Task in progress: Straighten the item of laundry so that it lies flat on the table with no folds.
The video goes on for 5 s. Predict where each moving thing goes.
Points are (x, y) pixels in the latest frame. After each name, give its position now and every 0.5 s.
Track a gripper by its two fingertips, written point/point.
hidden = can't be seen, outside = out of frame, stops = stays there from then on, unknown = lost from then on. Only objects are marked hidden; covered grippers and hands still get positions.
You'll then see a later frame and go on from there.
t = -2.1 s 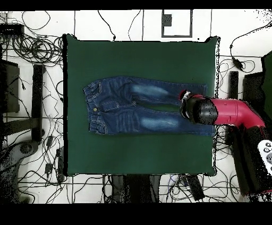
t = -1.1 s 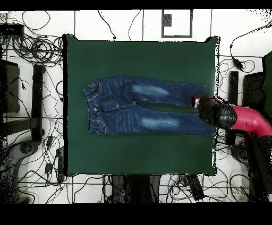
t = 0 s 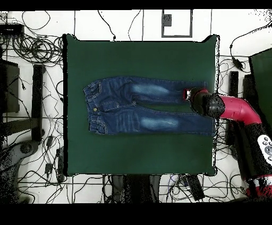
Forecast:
gripper: (185, 90)/(193, 90) (184, 87)/(192, 86) (184, 87)/(192, 86) (187, 91)/(195, 90) (189, 94)/(197, 94) (189, 94)/(197, 94) (191, 97)/(199, 96) (194, 99)/(202, 98) (195, 99)/(204, 97) (198, 100)/(207, 100) (198, 100)/(207, 100)

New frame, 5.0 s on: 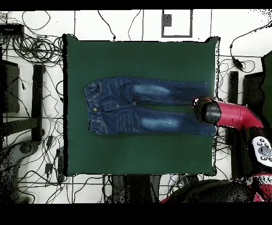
gripper: (198, 100)/(207, 100) (199, 99)/(204, 99) (201, 98)/(201, 98) (201, 98)/(201, 98) (201, 98)/(201, 98) (202, 97)/(202, 97) (204, 94)/(204, 94) (205, 93)/(205, 93) stops

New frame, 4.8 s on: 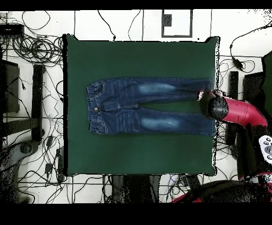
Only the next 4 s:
gripper: (206, 92)/(206, 92) (205, 92)/(214, 93) (205, 92)/(214, 93) (205, 91)/(213, 92) (209, 89)/(217, 90) (214, 87)/(222, 88) (211, 84)/(220, 85) (195, 79)/(203, 80) unknown

